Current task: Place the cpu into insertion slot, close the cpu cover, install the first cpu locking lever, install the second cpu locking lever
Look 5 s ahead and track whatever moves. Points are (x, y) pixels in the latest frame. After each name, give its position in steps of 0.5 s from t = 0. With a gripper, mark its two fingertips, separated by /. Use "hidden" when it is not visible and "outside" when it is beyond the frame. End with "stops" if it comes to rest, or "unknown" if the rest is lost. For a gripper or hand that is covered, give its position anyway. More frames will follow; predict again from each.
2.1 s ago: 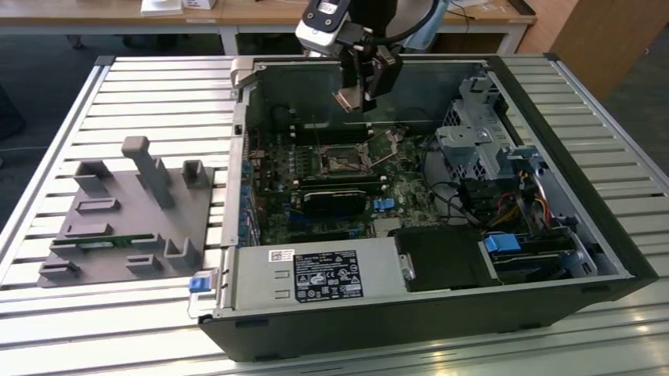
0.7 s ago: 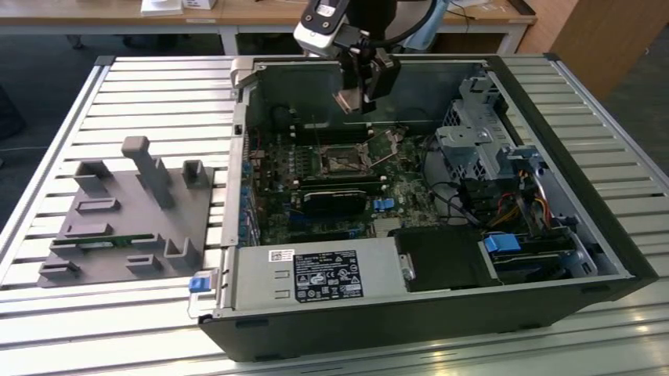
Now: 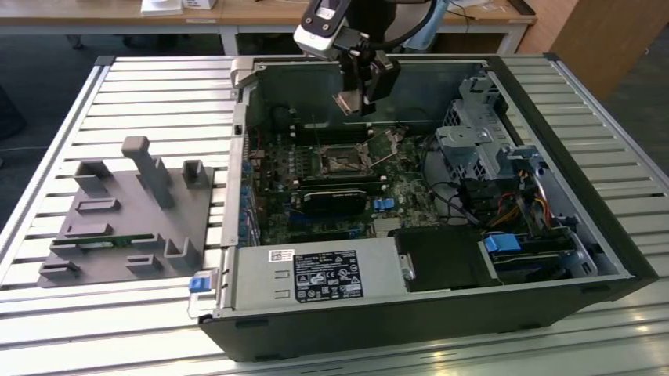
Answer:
gripper: (364, 121)/(350, 102) (364, 122)/(350, 103) (364, 123)/(350, 104) (364, 123)/(350, 104) (363, 124)/(351, 104) (363, 125)/(352, 105) (362, 128)/(353, 108) (361, 130)/(353, 110) stops

